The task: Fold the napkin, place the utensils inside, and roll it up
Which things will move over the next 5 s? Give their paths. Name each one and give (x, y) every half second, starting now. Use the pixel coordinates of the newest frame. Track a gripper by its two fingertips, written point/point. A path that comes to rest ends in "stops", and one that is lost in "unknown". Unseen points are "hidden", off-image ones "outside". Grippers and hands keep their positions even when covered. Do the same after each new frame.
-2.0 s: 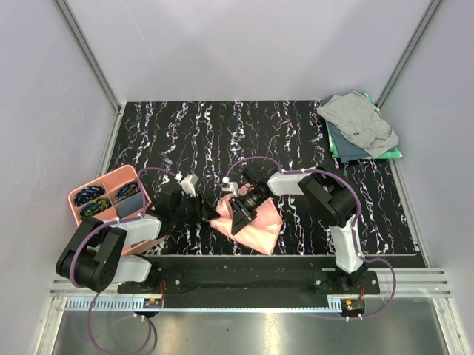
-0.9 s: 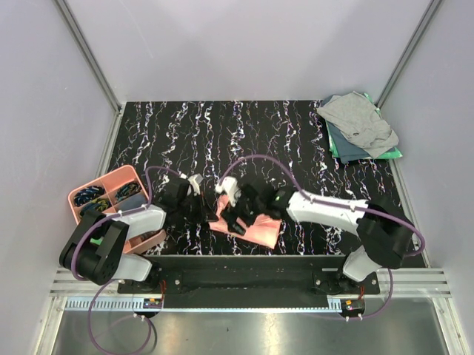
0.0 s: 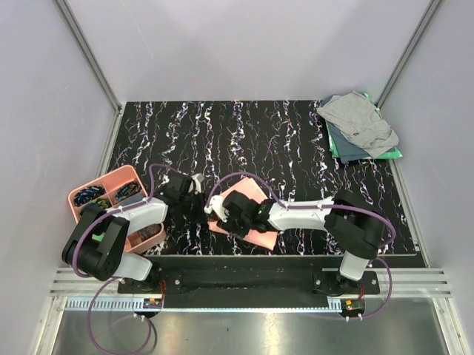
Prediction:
robot's left gripper: (215, 220)/(218, 219) (205, 215)/(219, 211) (207, 221)/(219, 218) (213, 222)/(218, 221) (216, 222)/(216, 222) (216, 223)/(216, 223) (217, 222)/(217, 222) (218, 221)/(218, 221) (209, 214)/(218, 210) (206, 212)/(217, 209) (213, 211)/(221, 209)
robot's right gripper: (232, 233)/(234, 226) (230, 235)/(232, 233) (232, 237)/(234, 236) (233, 236)/(234, 235) (230, 231)/(235, 229) (233, 223)/(241, 211) (232, 237)/(238, 220) (235, 236)/(238, 226) (235, 229)/(237, 227) stops

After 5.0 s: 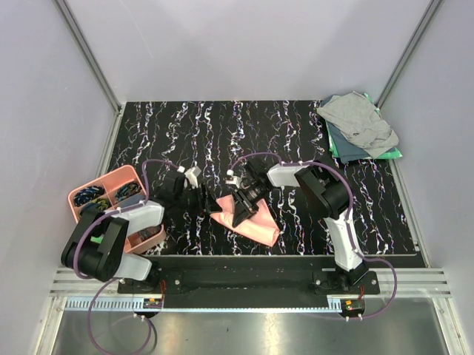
robot's left gripper: (212, 211)/(221, 209) (219, 209)/(220, 209) (220, 208)/(221, 208) (220, 210)/(221, 209) (211, 209)/(224, 205) (210, 205)/(222, 202) (218, 203)/(223, 201) (222, 207)/(222, 207) (222, 207)/(222, 207) (222, 207)/(222, 207) (213, 206)/(225, 201)
robot's right gripper: (234, 226)/(235, 226) (233, 223)/(236, 223) (231, 217)/(241, 203) (235, 232)/(243, 215) (236, 227)/(239, 222) (237, 225)/(239, 222) (238, 225)/(240, 224) (237, 224)/(241, 221) (233, 222)/(242, 208) (240, 231)/(246, 219) (240, 226)/(243, 221)

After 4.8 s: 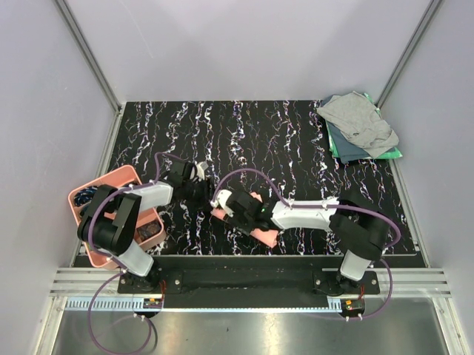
robot's left gripper: (218, 209)/(225, 206) (206, 202)/(219, 198) (210, 203)/(219, 201) (219, 206)/(219, 206) (220, 205)/(220, 205) (221, 205)/(221, 205) (211, 197)/(222, 193) (209, 204)/(219, 201) (216, 207)/(216, 207) stops
robot's right gripper: (241, 226)/(245, 219) (239, 227)/(241, 223) (239, 225)/(240, 224) (238, 222)/(242, 221) (228, 224)/(238, 208) (238, 228)/(245, 213) (239, 222)/(242, 218) (238, 224)/(239, 223) (237, 221)/(241, 220) (230, 222)/(241, 207) (235, 230)/(245, 211)

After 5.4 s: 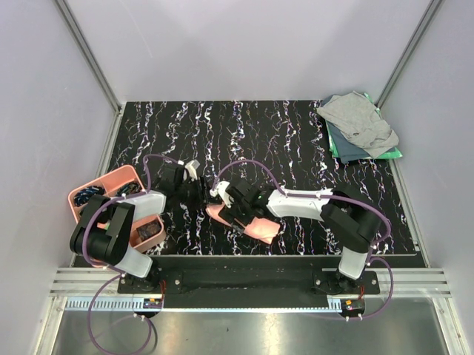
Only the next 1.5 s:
pink napkin: (244, 223) (250, 217) (273, 190) (293, 169)
robot's left gripper: (213, 204)/(221, 201) (197, 187)/(213, 180) (186, 176)/(204, 170) (177, 175)/(197, 172)
robot's right gripper: (235, 227)/(244, 213) (242, 219)/(251, 212) (272, 179)/(283, 178) (279, 168)/(300, 169)

